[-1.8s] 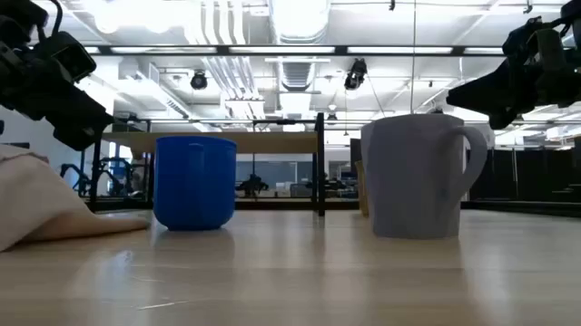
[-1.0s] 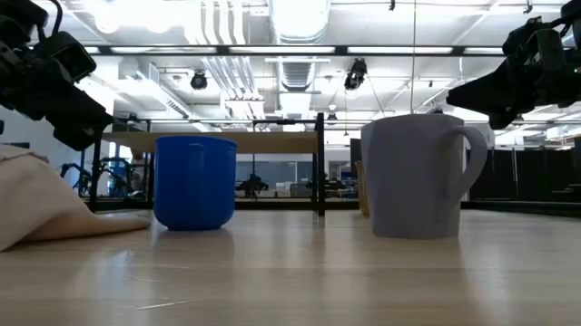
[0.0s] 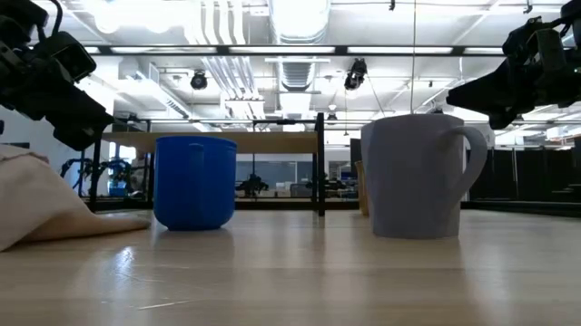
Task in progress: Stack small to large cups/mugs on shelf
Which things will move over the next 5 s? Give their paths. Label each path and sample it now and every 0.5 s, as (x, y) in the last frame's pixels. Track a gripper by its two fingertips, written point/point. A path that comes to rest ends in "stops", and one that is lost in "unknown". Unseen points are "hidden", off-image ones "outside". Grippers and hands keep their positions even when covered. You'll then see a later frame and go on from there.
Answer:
blue mug: (195, 183) (195, 183) (195, 183) (195, 183) (195, 183) (195, 183) (194, 179) (191, 174) (188, 168) (179, 154) (166, 134)
robot's left gripper: (103, 124)/(97, 118) (103, 125)/(97, 118) (133, 27)/(127, 17) outside (169, 37)/(170, 29) (184, 121)/(190, 116) (176, 125)/(182, 121) (173, 148)/(179, 146) (176, 171)/(179, 169) (147, 80)/(147, 80) (160, 77)/(160, 77)
robot's right gripper: (448, 97)/(446, 101) (445, 64)/(444, 73) (444, 69)/(444, 78) (445, 61)/(444, 70) (445, 54)/(444, 63) (443, 57)/(442, 67) (443, 62)/(441, 71) (442, 62)/(441, 72) (442, 63)/(441, 72) (442, 70)/(441, 80) (441, 73)/(440, 83)

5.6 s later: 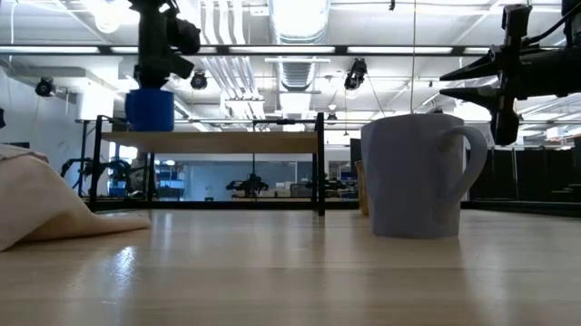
blue mug: (150, 110) (157, 111) (164, 112) stops
robot's left gripper: (153, 109)/(153, 109) (161, 113)/(161, 113) (165, 113)/(166, 112) (166, 112)/(168, 110) (171, 98)/(173, 96) (158, 76)/(161, 73) (175, 88)/(175, 88) (163, 93)/(163, 93) (240, 26)/(240, 26) (244, 24)/(244, 24) outside
robot's right gripper: (438, 83)/(439, 92) (438, 83)/(439, 92) (438, 83)/(439, 92) (438, 84)/(439, 93) (438, 85)/(439, 94) (438, 86)/(439, 95) (438, 89)/(439, 98) (438, 89)/(439, 98) (440, 60)/(439, 70) (460, 8)/(456, 18) (435, 9)/(434, 19)

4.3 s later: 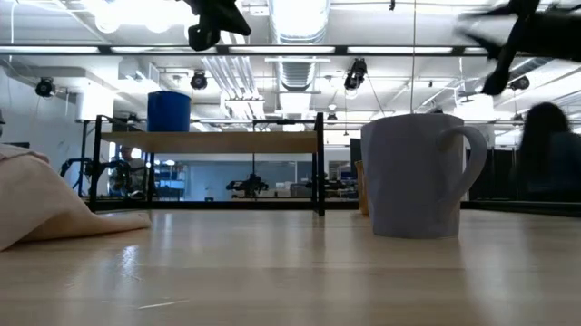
grey faceted mug: (418, 176) (418, 176) (418, 176) (418, 176) (418, 176) (418, 176) (418, 176) (421, 175) (381, 139) (330, 94) (286, 58)
robot's left gripper: (244, 28)/(244, 28) (245, 9)/(245, 9) outside outside (192, 1)/(192, 1) outside outside (185, 0)/(185, 0) (184, 0)/(184, 0) outside outside
robot's right gripper: (455, 16)/(452, 26) outside/(456, 5) (434, 57)/(437, 64) (443, 93)/(448, 99) (417, 89)/(422, 97) (427, 120)/(433, 124) (428, 126)/(434, 129) (434, 151)/(440, 153) (420, 173)/(422, 173) (350, 116)/(351, 117) (307, 59)/(308, 59)

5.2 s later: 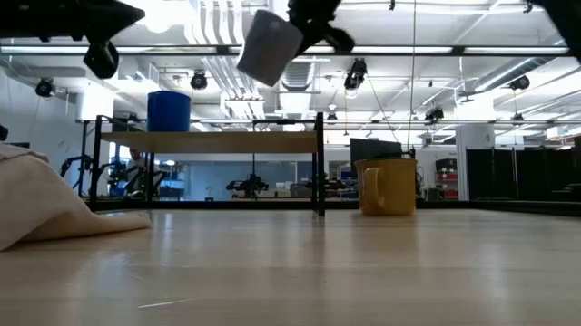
grey faceted mug: (269, 48) (245, 57) (263, 78) (280, 95) (286, 101) (285, 105) (283, 106) stops
robot's left gripper: (150, 19)/(150, 19) (126, 52)/(126, 52) (151, 61)/(151, 61) (189, 27)/(189, 27) (201, 48)/(201, 48) (205, 41)/(205, 41) (208, 47)/(208, 47) (211, 52)/(211, 52) (210, 50)/(210, 50) (244, 53)/(244, 53) (238, 81)/(238, 81)
robot's right gripper: (286, 62)/(287, 62) (262, 69)/(263, 69) (285, 90)/(286, 90) (297, 100)/(297, 100) (302, 104)/(303, 105) (299, 109)/(301, 110) (298, 110)/(300, 110) (295, 105)/(300, 107) (292, 90)/(298, 93) (327, 74)/(332, 76) (320, 91)/(320, 91)

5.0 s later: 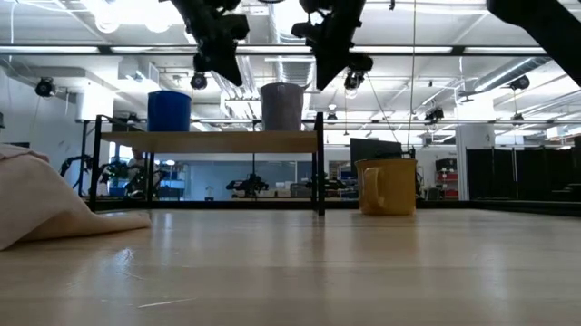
grey faceted mug: (282, 109) (273, 109) (264, 109) (254, 109) (252, 109) (251, 109) (251, 109) (251, 109) (249, 109) (238, 108) (225, 108)
robot's left gripper: (238, 81)/(238, 81) (228, 86)/(228, 86) (226, 82)/(226, 82) (221, 85)/(221, 85) (217, 71)/(217, 71) (224, 81)/(229, 76) (224, 84)/(231, 81) (229, 91)/(237, 88) (227, 97)/(233, 94) (222, 93)/(223, 93) (209, 91)/(209, 91)
robot's right gripper: (320, 91)/(320, 91) (306, 101)/(306, 101) (292, 101)/(292, 101) (277, 98)/(277, 98) (276, 96)/(276, 96) (291, 99)/(300, 104) (315, 82)/(326, 87) (336, 70)/(347, 74) (338, 74)/(348, 77) (340, 83)/(350, 85) (337, 89)/(347, 92)

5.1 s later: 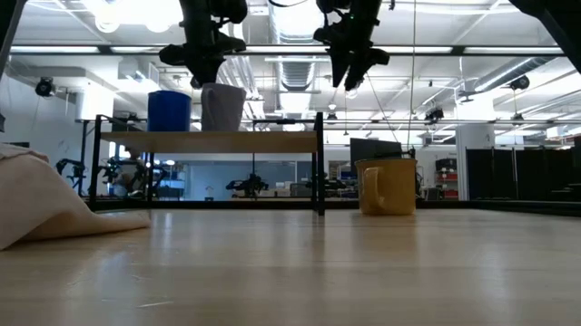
robot's left gripper: (208, 91)/(208, 91) (205, 93)/(205, 93) (200, 95)/(202, 95) (194, 78)/(201, 76) (174, 70)/(180, 67) (190, 78)/(190, 78) (203, 90)/(203, 90) (197, 81)/(197, 80) (206, 12)/(206, 12) outside outside
robot's right gripper: (337, 89)/(347, 91) (335, 87)/(345, 90) (335, 87)/(345, 89) (333, 86)/(343, 89) (295, 64)/(304, 72) (288, 71)/(289, 72) (286, 67)/(286, 67) (296, 71)/(297, 71) (375, 74)/(383, 77) (386, 72)/(406, 81) (403, 118)/(426, 123)

